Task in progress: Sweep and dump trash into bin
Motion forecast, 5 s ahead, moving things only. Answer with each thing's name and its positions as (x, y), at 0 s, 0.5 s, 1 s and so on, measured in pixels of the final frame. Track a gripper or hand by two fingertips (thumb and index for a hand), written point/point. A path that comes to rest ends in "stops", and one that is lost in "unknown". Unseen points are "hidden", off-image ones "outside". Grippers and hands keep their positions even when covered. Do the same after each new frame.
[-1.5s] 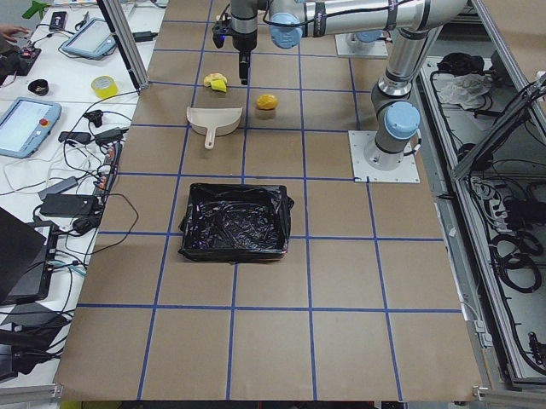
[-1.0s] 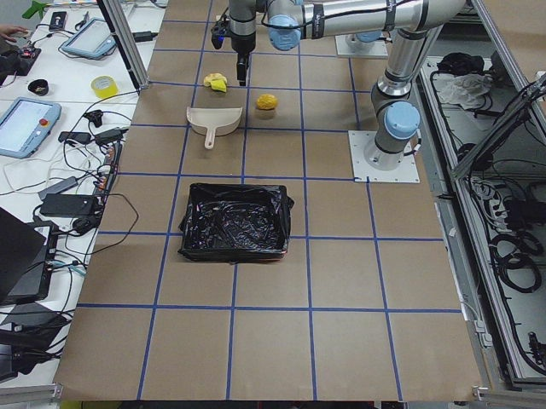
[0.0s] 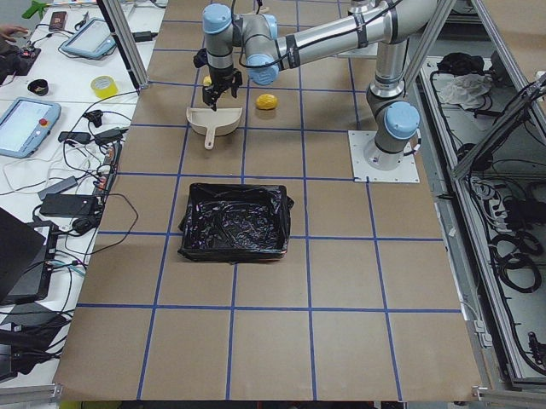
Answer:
hand brush with black bristles: (232, 14) (232, 14) (232, 14) (232, 14) (233, 28) (233, 43) (234, 58) hidden hidden hidden hidden
robot's left gripper: (215, 110)/(234, 99) (197, 114)/(221, 112) (195, 129)/(219, 128) (198, 134)/(221, 133) (200, 139)/(223, 137) (205, 141)/(225, 139) (212, 142)/(220, 141) stops
robot's right gripper: (261, 8)/outside (265, 19)/(261, 9) (264, 19)/(262, 12) (261, 13)/(260, 9) (260, 15)/(260, 11) (258, 35)/(259, 31) (260, 58)/(261, 54) (257, 78)/(258, 73) (255, 89)/(255, 85) (253, 100)/(254, 96) (253, 104)/(253, 100)

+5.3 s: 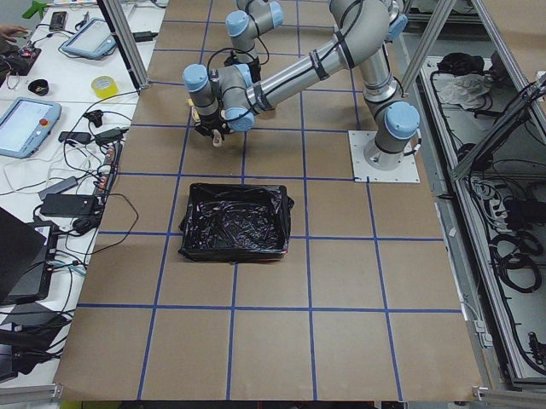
beige dustpan: (218, 119) (218, 120) (219, 121) (219, 121) (220, 122) (220, 122) (220, 122) (220, 122) (222, 121) (224, 121) (229, 127)
hand brush with black bristles: hidden hidden hidden (217, 80) (207, 89) (207, 88) (213, 80) (220, 72) (236, 60) (252, 49) (264, 56)
robot's left gripper: (216, 140)/(223, 139) (215, 139)/(223, 138) (217, 140)/(224, 139) (217, 143)/(225, 142) (218, 144)/(225, 143) (218, 144)/(225, 143) (218, 143)/(225, 142) (218, 143)/(226, 142) (218, 143)/(226, 142) (222, 143)/(230, 141) (226, 149)/(234, 148)
robot's right gripper: (260, 100)/(260, 96) (271, 77)/(271, 72) (259, 63)/(258, 58) (236, 71)/(234, 66) (230, 79)/(228, 75) (244, 83)/(242, 79) (250, 75)/(247, 71) (242, 63)/(239, 58) (252, 41)/(250, 36) (281, 44)/(280, 39) (294, 54)/(294, 49)

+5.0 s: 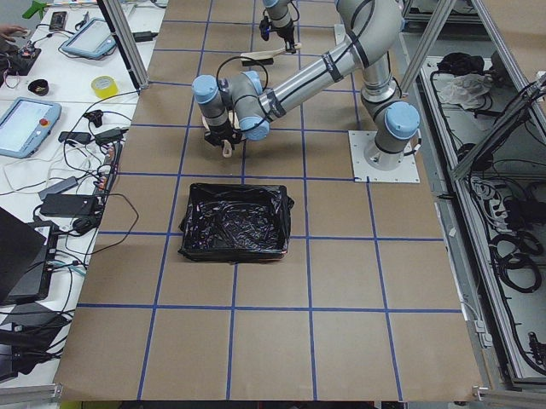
beige dustpan: (229, 127) (239, 128) (248, 129) (257, 130) (258, 130) (258, 130) (258, 130) (257, 130) (257, 131) (248, 137) (240, 148)
hand brush with black bristles: (265, 56) (273, 65) (280, 74) (288, 84) (286, 94) (283, 108) (283, 113) (285, 102) (288, 91) (279, 68) (267, 47)
pale curved bread piece: hidden hidden hidden hidden hidden hidden (244, 128) (244, 128) (243, 128) (231, 129) (220, 137)
orange-yellow potato-shaped lump: hidden hidden hidden (266, 102) (267, 108) (268, 120) (268, 129) (268, 129) (267, 129) (261, 132) (255, 135)
robot's left gripper: (226, 150)/(234, 149) (238, 151)/(246, 151) (251, 152)/(259, 152) (253, 152)/(261, 152) (252, 152)/(260, 152) (253, 152)/(261, 152) (252, 151)/(260, 151) (252, 151)/(260, 151) (252, 153)/(260, 153) (250, 162)/(258, 161) (247, 170)/(256, 168)
robot's right gripper: (295, 55)/(294, 50) (304, 65)/(304, 60) (314, 74)/(314, 69) (315, 85)/(316, 80) (312, 96)/(313, 91) (310, 116)/(311, 112) (310, 123)/(311, 119) (320, 113)/(320, 107) (322, 88)/(322, 83) (311, 59)/(311, 53) (297, 45)/(297, 40)

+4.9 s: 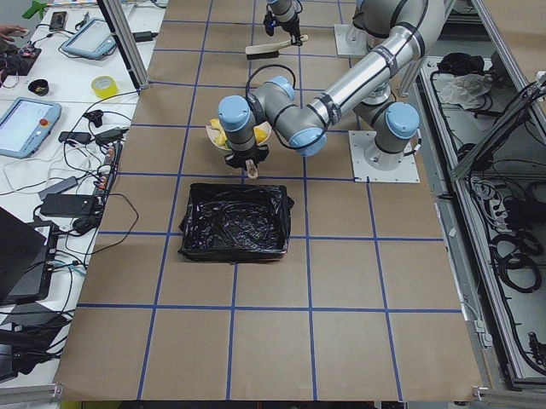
beige dustpan: (241, 141) (240, 173) (240, 204) (252, 226) (255, 227) (253, 215) (251, 204) (248, 193) (245, 183) (239, 168) (227, 144)
hand brush with black bristles: (270, 49) (253, 39) (235, 29) (232, 18) stops
yellow and green sponge piece: (228, 143) (236, 172) (243, 200) (251, 220) hidden hidden hidden hidden hidden (256, 232) (256, 232)
pale curved bread piece: (220, 130) (221, 161) (223, 191) (234, 214) (239, 223) (240, 226) stops
orange-yellow potato-shaped lump: (255, 135) hidden hidden hidden hidden hidden hidden hidden hidden (231, 204) (231, 204)
person's hand: (15, 40)/(26, 32) (15, 40)/(26, 32) (15, 40)/(26, 32) (15, 40)/(26, 32) (15, 40)/(26, 32) (15, 40)/(26, 32) (15, 40)/(26, 32) (27, 34)/(40, 29) (41, 26)/(56, 25) (51, 21)/(67, 22) (52, 21)/(67, 22)
robot's left gripper: (247, 168)/(256, 166) (253, 189)/(263, 185) (272, 227)/(282, 221) (283, 244)/(293, 238) (276, 237)/(287, 231) (255, 210)/(268, 206) (251, 195)/(263, 192) (252, 200)/(264, 197) (243, 204)/(255, 203) (234, 176)/(246, 176) (218, 146)/(228, 147)
robot's right gripper: (301, 47)/(300, 42) (281, 36)/(280, 31) (263, 27)/(262, 23) (256, 14)/(256, 10) (255, 15)/(255, 11) (255, 16)/(255, 12) (254, 17)/(254, 9) (250, 7)/outside outside outside outside

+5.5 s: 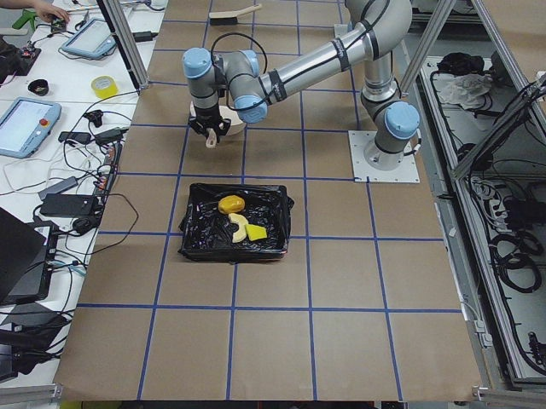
person's hand: (52, 21)/(67, 22) (54, 23)/(68, 18) (28, 10)/(41, 6) (24, 16)/(33, 19) (26, 23)/(32, 32) (26, 23)/(33, 32) (27, 23)/(34, 31) (26, 21)/(33, 29) (25, 18)/(32, 27) (26, 14)/(33, 22) (29, 11)/(35, 19)
robot's left gripper: (210, 141)/(219, 142) (205, 143)/(213, 144) (205, 149)/(213, 149) (206, 150)/(214, 150) (201, 145)/(218, 145) (206, 119)/(224, 117) (221, 92)/(241, 86) (233, 71)/(251, 60) (243, 66)/(254, 52) (249, 68)/(256, 52) (250, 67)/(256, 51)

